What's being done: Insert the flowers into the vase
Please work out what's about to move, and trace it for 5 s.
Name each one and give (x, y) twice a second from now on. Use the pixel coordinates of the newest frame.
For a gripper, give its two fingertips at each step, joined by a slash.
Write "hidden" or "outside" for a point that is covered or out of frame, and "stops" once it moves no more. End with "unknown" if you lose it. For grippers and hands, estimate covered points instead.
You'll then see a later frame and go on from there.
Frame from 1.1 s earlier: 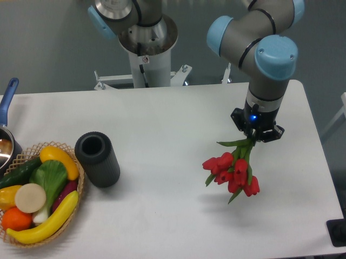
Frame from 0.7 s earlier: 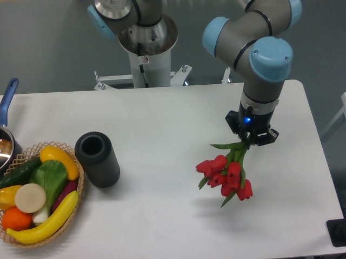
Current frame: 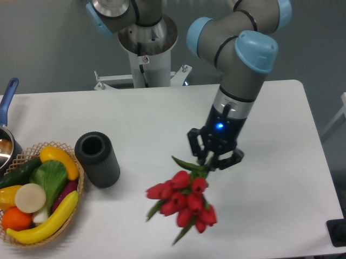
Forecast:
bouquet of red tulips: (185, 197) (123, 179) (57, 145) (47, 110) (48, 107) (54, 117) (61, 128) (71, 138) (79, 146) stops
gripper: (203, 175)/(203, 175) (130, 179)/(130, 179) (81, 151)/(81, 151) (66, 125)/(66, 125) (69, 124)/(68, 122) (76, 135)/(74, 133) (80, 142)/(77, 137) (92, 152)/(80, 132) (109, 150)/(90, 123) (139, 131)/(115, 108) (235, 115)/(202, 106)

